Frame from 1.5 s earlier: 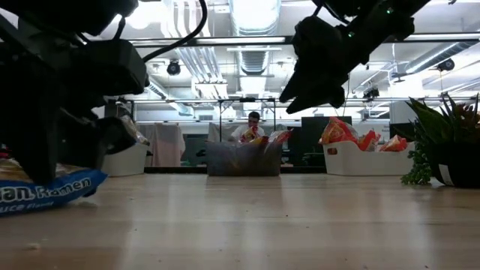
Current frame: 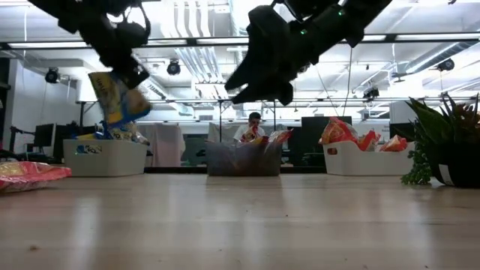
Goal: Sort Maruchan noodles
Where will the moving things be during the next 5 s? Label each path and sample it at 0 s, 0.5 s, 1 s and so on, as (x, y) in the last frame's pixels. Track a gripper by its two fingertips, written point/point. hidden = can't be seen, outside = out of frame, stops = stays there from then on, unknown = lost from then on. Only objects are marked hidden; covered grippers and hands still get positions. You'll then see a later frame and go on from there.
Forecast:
blue Maruchan ramen packet: (120, 98) (110, 130) (107, 142) (109, 138) stops
red Maruchan ramen packet: (23, 176) (23, 176) (23, 176) (23, 176) (23, 176) (23, 176) (24, 176) (123, 150) (168, 136) (184, 130) (200, 131)
robot's left gripper: (132, 74)/(132, 74) (130, 120)/(130, 121) (124, 143)/(124, 144) (124, 119)/(127, 123) (95, 128)/(95, 125) (43, 158)/(47, 165) (40, 183)/(37, 191) (135, 139)/(135, 139) (185, 102)/(185, 102) (195, 96)/(195, 96) (199, 92)/(193, 96)
robot's right gripper: (226, 88)/(233, 99) (230, 96)/(236, 105) (230, 98)/(237, 107) (230, 98)/(237, 107) (242, 112)/(247, 120) (241, 111)/(247, 119) (243, 109)/(247, 117) (246, 101)/(243, 106) (232, 84)/(228, 88) (204, 99)/(202, 102) (205, 116)/(205, 116)

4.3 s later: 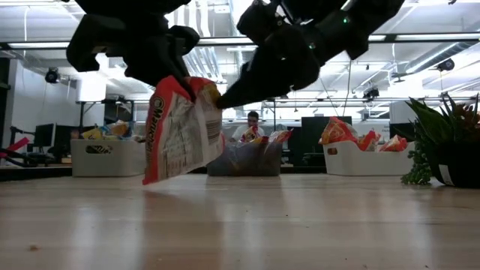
red Maruchan ramen packet: (184, 130) (185, 131) (223, 130) (306, 89) (365, 119) (365, 131) (365, 138) stops
robot's left gripper: (194, 97)/(193, 97) (201, 93)/(198, 95) (192, 63)/(184, 70) (171, 17)/(167, 13) (171, 20)/(168, 16) (174, 27)/(170, 24) (162, 43)/(156, 42) (125, 51)/(122, 47) (111, 40)/(109, 35) (113, 46)/(110, 41) (117, 70)/(115, 66)
robot's right gripper: (218, 103)/(215, 105) (199, 113)/(199, 113) (226, 113)/(226, 113) (304, 76)/(304, 76) (360, 103)/(360, 103) (352, 132)/(353, 132) (345, 119)/(354, 117) (330, 62)/(335, 65) (358, 56)/(358, 62) (368, 58)/(366, 63) (367, 60)/(366, 66)

